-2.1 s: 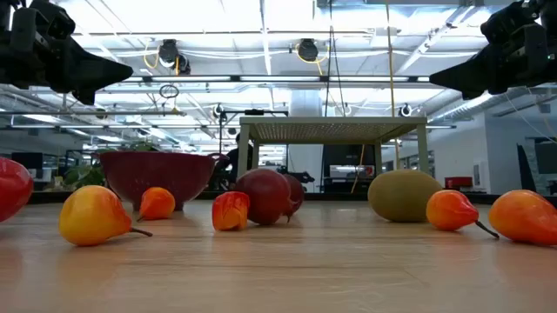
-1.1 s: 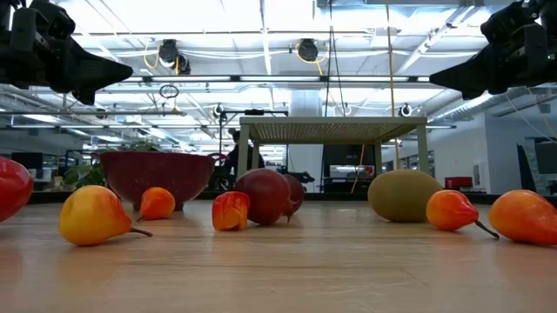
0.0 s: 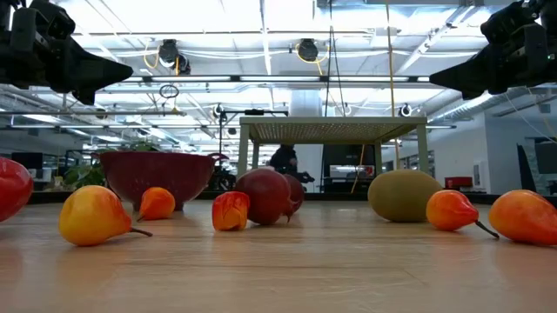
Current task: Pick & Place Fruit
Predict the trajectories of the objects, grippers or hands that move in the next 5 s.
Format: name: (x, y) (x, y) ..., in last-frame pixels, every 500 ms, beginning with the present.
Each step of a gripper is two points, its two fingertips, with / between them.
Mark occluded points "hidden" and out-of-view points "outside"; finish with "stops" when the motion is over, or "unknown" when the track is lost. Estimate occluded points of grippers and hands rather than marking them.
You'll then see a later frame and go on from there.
robot's left gripper: (132, 72)/(131, 70) (132, 72)/(131, 70) (132, 72)/(131, 71) (131, 44)/(130, 42) (122, 10)/(121, 7) (157, 18)/(158, 16) (191, 36)/(192, 34) (180, 106)/(181, 105) (170, 122)/(172, 121) (162, 130)/(172, 123) (149, 159)/(161, 157)
robot's right gripper: (431, 79)/(431, 79) (431, 79)/(431, 79) (430, 80)/(430, 80) (429, 75)/(429, 75) (430, 75)/(430, 75) (429, 70)/(429, 70) stops

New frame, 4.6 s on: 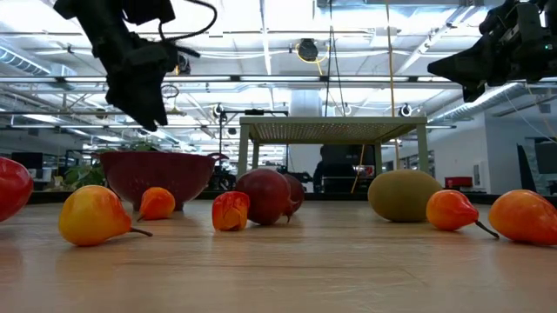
dark red colander: (158, 180) (158, 180) (158, 180) (158, 180) (158, 180) (162, 179) (129, 161) (191, 67) (245, 20) (268, 50) (291, 79)
robot's left gripper: (157, 135)/(167, 128) (148, 165)/(160, 163) (144, 171)/(154, 170) (147, 171)/(152, 171) (144, 180)/(148, 181) (147, 180)/(147, 179) (131, 152)/(131, 152) (187, 70)/(187, 70) (231, 39)/(231, 39) (269, 54)/(269, 54) (275, 84)/(275, 84)

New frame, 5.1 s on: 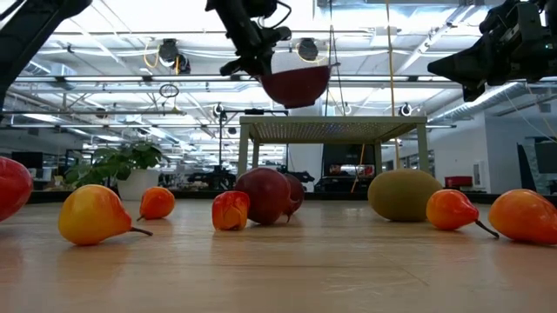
dark red colander: (295, 85) (293, 90) (291, 94) (295, 97) stops
robot's left gripper: (272, 87)/(272, 87) (269, 95)/(269, 95) (268, 96)/(268, 96) (271, 98)/(271, 98) (271, 103)/(271, 103) (269, 104)/(271, 104) (264, 106)/(273, 103) (254, 71)/(265, 64) (217, 26)/(220, 23) outside outside

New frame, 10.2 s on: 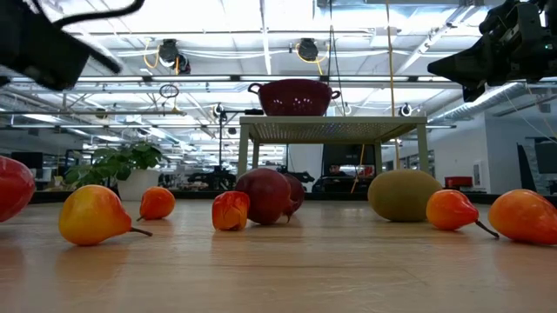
red-yellow mango: (8, 189) (5, 186) (2, 184) (50, 83) (161, 9) hidden hidden hidden hidden hidden (273, 12)
robot's left gripper: outside outside outside (66, 109)/(83, 91) (179, 24)/outside outside outside outside outside outside (288, 16)/outside

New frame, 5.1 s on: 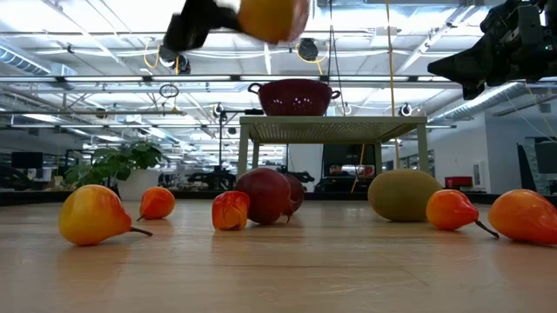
red-yellow mango: (273, 12) (233, 32) (218, 37) (251, 32) (286, 51) (294, 70) (294, 80) (295, 79) (295, 79) (295, 82) (296, 89)
robot's left gripper: (277, 43)/(302, 1) (216, 71)/(236, 51) (216, 50)/(232, 35) (253, 40)/(267, 30) (288, 59)/(303, 52) (294, 81)/(309, 75) (290, 88)/(305, 83) (292, 88)/(307, 82) (292, 88)/(306, 82) (292, 90)/(307, 85) (292, 94)/(308, 88)

